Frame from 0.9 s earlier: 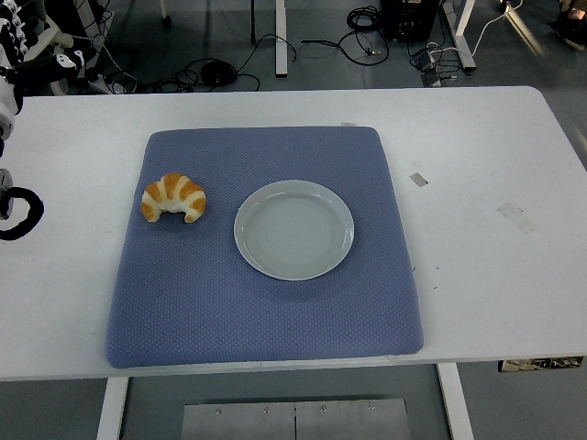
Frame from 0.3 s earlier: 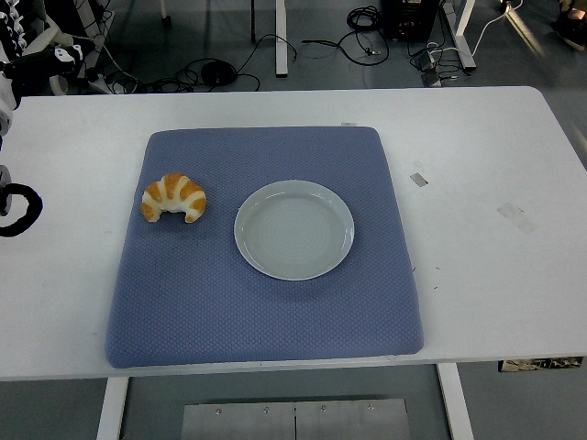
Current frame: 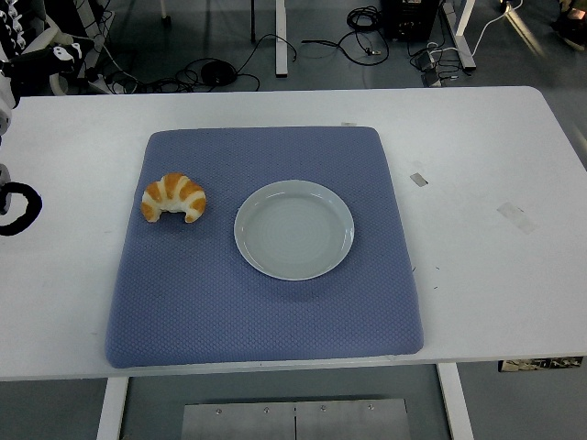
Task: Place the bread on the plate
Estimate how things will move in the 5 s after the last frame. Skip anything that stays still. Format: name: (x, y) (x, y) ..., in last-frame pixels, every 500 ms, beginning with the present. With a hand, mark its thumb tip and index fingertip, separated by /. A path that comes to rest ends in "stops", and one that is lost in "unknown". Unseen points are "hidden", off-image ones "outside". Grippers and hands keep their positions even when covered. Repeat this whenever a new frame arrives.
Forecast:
white and black robot hand: (79, 49)/(18, 2) (78, 48)/(17, 1) (80, 49)/(19, 1) (113, 68)/(52, 2) (156, 113)/(117, 29) (166, 142)/(156, 52) (167, 187)/(180, 109) (164, 197)/(182, 126) (170, 206)/(188, 144) (169, 214)/(190, 164) (170, 214)/(187, 175)

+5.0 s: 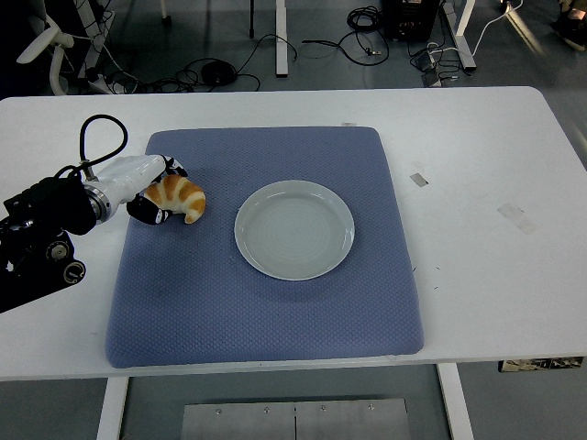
striped croissant: (173, 197) (172, 184) (188, 163) (254, 179) (285, 204) (285, 220) stops
white and black robot hand: (170, 214)/(187, 175) (170, 197)/(183, 163) (185, 176)/(200, 142) (247, 191)/(273, 159) (277, 214)/(306, 185) (277, 227)/(306, 199) (275, 234)/(315, 178) (287, 181)/(310, 100) (245, 92)/(216, 22) (163, 42)/(104, 0) (88, 55)/(26, 5)

